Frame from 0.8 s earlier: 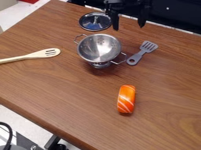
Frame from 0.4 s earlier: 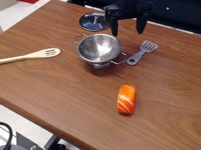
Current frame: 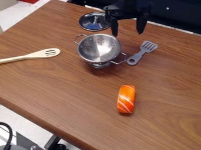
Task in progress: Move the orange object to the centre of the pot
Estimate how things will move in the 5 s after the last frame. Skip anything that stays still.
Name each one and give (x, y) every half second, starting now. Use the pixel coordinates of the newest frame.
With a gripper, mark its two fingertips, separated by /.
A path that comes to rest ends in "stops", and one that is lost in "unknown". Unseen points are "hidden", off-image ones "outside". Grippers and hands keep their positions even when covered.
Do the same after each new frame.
orange salmon sushi toy: (126, 99) (126, 99) (126, 99) (126, 99) (126, 99) (126, 99) (126, 99) (129, 95) (122, 63) (112, 34) (102, 38)
black robot gripper: (115, 37)/(139, 34) (113, 50)/(139, 49) (111, 64)/(139, 64) (109, 77)/(140, 79) (110, 87)/(141, 89) (111, 96)/(142, 97) (115, 98)/(138, 100) (119, 93)/(139, 95) (112, 62)/(132, 63) (102, 33)/(122, 33) (93, 37)/(111, 36)

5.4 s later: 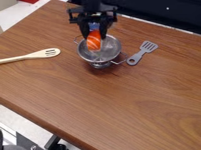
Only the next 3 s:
orange salmon sushi toy: (94, 41) (99, 48) (98, 51) (96, 51) stops
black robot gripper: (86, 39)/(103, 39) (92, 45)/(110, 46) (91, 46)/(113, 47) (92, 41)/(118, 42) (94, 32)/(121, 32) (88, 26)/(114, 25) (82, 19)/(107, 18)

